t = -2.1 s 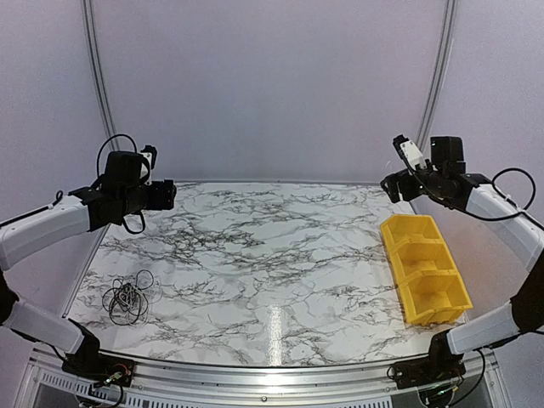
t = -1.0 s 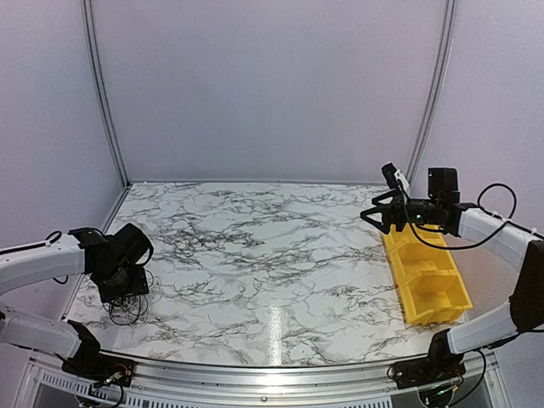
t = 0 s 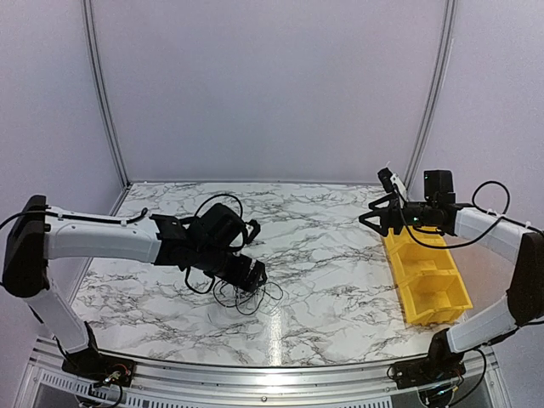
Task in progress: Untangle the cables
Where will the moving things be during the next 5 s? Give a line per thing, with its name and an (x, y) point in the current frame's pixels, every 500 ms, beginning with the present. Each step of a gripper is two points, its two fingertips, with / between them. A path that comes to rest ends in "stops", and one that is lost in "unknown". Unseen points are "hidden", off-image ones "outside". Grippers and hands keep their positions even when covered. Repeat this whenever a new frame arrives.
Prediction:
black cable: (255, 292) (255, 292) (255, 292) (255, 291) (255, 289) (257, 279) (262, 259) (281, 220) (301, 200) (331, 186) (371, 199)
robot's left gripper: (234, 267)/(264, 280) (196, 217)/(230, 232) (198, 204)/(227, 213) (206, 208)/(234, 217) (218, 259)/(240, 272) (238, 271)/(261, 282) (240, 270)/(264, 276) (238, 271)/(261, 274) (235, 271)/(259, 275) (240, 234)/(269, 244) (217, 183)/(247, 188)
robot's right gripper: (360, 219)/(369, 207) (315, 275)/(316, 260) (289, 293)/(289, 281) (277, 293)/(277, 293) (276, 283)/(276, 283) (275, 284)/(275, 284) (278, 268)/(278, 268) (316, 121)/(316, 121) (325, 138)/(325, 138) (353, 153)/(353, 153) (392, 154)/(392, 154)

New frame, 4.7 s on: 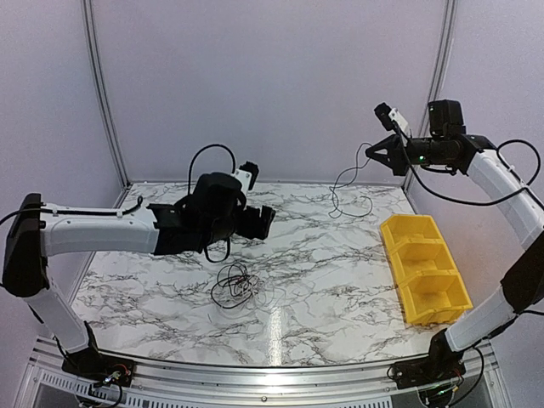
black cable: (352, 188) (381, 205) (402, 214) (415, 217) (412, 223) (408, 231) (402, 231) (404, 234) (407, 235) stops
robot's left gripper: (241, 203)/(273, 213) (207, 197)/(236, 202) (211, 202)/(240, 203) (213, 202)/(241, 203) (213, 202)/(241, 203) (214, 202)/(242, 203) (216, 204)/(244, 204) (217, 204)/(245, 205) (217, 205)/(246, 206) (215, 203)/(240, 209) (214, 275)/(230, 285)
robot's right gripper: (367, 153)/(367, 153) (399, 163)/(399, 163) (423, 180)/(423, 180) (432, 189)/(432, 189) (419, 217)/(419, 217) (427, 228)/(427, 228) (421, 225)/(421, 225) (418, 231)/(418, 231) (420, 219)/(433, 214) (365, 220)/(373, 212) (320, 216)/(322, 209)

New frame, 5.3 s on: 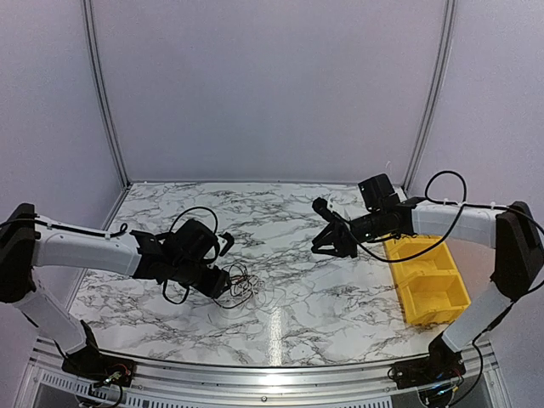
black cable: (235, 284) (235, 280) (235, 273) (235, 287) (235, 287) (236, 286) (239, 282) (245, 282) (246, 281) (256, 264) (301, 204)
white cable: (255, 297) (255, 296) (255, 295) (253, 296) (253, 296) (254, 296) (254, 295) (257, 295) (258, 295) (265, 296) (291, 301)
red cable: (237, 290) (237, 290) (236, 290) (236, 291) (236, 291) (237, 290) (237, 290) (242, 292) (243, 293) (248, 293) (280, 287)
robot's left gripper: (215, 277)/(230, 286) (236, 262)/(236, 262) (226, 250)/(227, 250) (221, 245)/(222, 246) (213, 250)/(228, 258) (226, 278)/(235, 279) (243, 266)/(243, 266) (254, 264)/(254, 264) (244, 251)/(255, 256) (240, 265)/(249, 266) (233, 276)/(242, 276)
robot's right gripper: (313, 250)/(314, 243) (314, 248)/(315, 241) (263, 246)/(263, 232) (241, 256)/(241, 246) (254, 261)/(255, 251) (270, 250)/(272, 238) (269, 252)/(271, 238) (260, 269)/(259, 255) (259, 263)/(259, 263) (276, 234)/(276, 234) (309, 159)/(309, 159)

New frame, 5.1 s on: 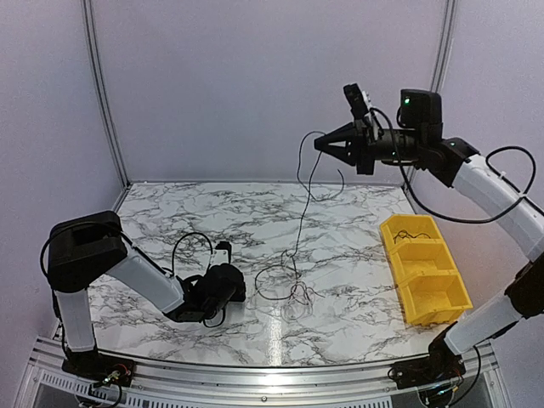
black cable: (309, 194) (322, 163) (310, 173) (324, 147) (344, 111) (344, 117) (396, 156) (442, 173) (436, 194) (426, 215) (417, 227)
white cable: (295, 302) (321, 292) (321, 292) (322, 292) (322, 291) (316, 291) stops
red cable: (286, 286) (324, 276) (326, 279) (327, 279) (328, 280) (326, 285) stops
robot's left gripper: (233, 276)/(241, 276) (223, 262)/(237, 265) (293, 232)/(313, 245) (325, 229)/(331, 233) (323, 264)/(325, 265) (294, 277)/(298, 280) (262, 253)/(277, 262) (266, 201)/(286, 209) (251, 223)/(270, 231) stops
robot's right gripper: (315, 145)/(315, 145) (328, 108)/(328, 108) (313, 126)/(313, 126) (310, 126)/(310, 126) (355, 39)/(355, 39) (372, 59)/(372, 59) (416, 109)/(416, 109) (459, 139)/(459, 139) (454, 152)/(454, 152) (440, 192)/(440, 192) (430, 205)/(430, 205)

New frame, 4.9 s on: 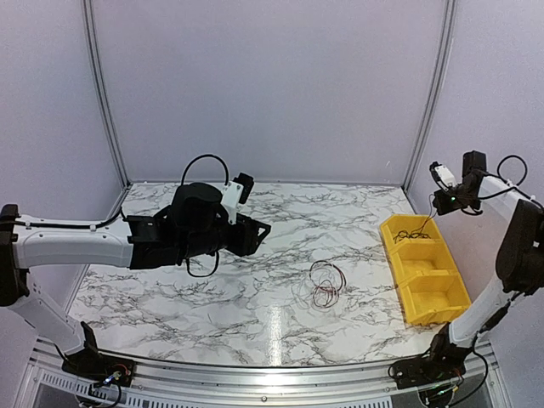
black cable: (418, 226) (411, 232) (410, 233) (411, 231) (411, 231) hidden hidden (411, 231) stops
white cable: (316, 291) (316, 291) (316, 291) (316, 291) (316, 291) (316, 291) (315, 289) (300, 271) (283, 260) (280, 255) (280, 247)
red cable: (326, 285) (326, 285) (326, 285) (326, 285) (326, 285) (326, 285) (326, 284) (321, 272) (299, 276) (293, 278) (293, 278)
robot's left gripper: (250, 221)/(269, 229) (250, 221)/(269, 229) (250, 222)/(269, 229) (250, 223)/(270, 231) (273, 250)/(288, 257) (278, 292)/(291, 293) (294, 290)/(298, 289) (282, 252)/(282, 252) (270, 227)/(270, 227) (262, 225)/(273, 231) (268, 245)/(283, 253)
robot's right gripper: (433, 204)/(433, 204) (423, 226)/(423, 226) (419, 236)/(419, 236) (428, 220)/(442, 214) (361, 246)/(366, 238) (340, 260)/(343, 250) (343, 254)/(347, 242) (342, 248)/(347, 234) (292, 220)/(292, 200) (282, 226)/(282, 226) (279, 210)/(279, 210)

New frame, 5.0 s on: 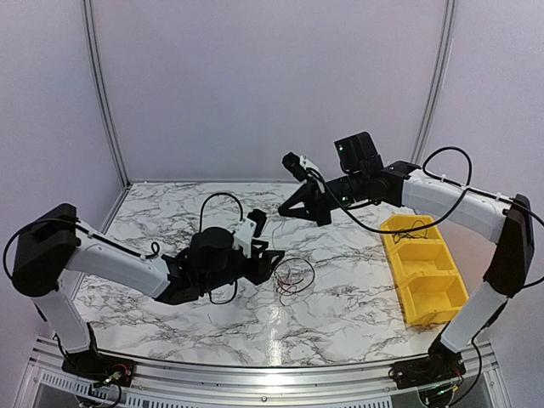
white cable: (280, 249) (277, 209) (304, 120) (318, 124) (339, 163) (366, 187) (414, 217) (426, 244) (423, 259) (424, 264) (428, 267)
robot's left gripper: (267, 245)/(283, 254) (289, 251)/(292, 252) (290, 258)/(293, 259) (280, 263)/(286, 266) (263, 229)/(283, 239) (245, 192)/(272, 205) (215, 216)/(249, 234) (219, 221)/(253, 241) (219, 220)/(253, 242) (219, 220)/(252, 242) (230, 228)/(256, 249)
robot's right gripper: (280, 212)/(280, 212) (280, 175)/(280, 175) (325, 91)/(325, 91) (358, 71)/(358, 71) (345, 139)/(345, 139) (370, 164)/(370, 164) (422, 191)/(422, 191) (430, 227)/(430, 227) (428, 253)/(428, 253) (428, 261)/(431, 257) (409, 223)/(416, 214)

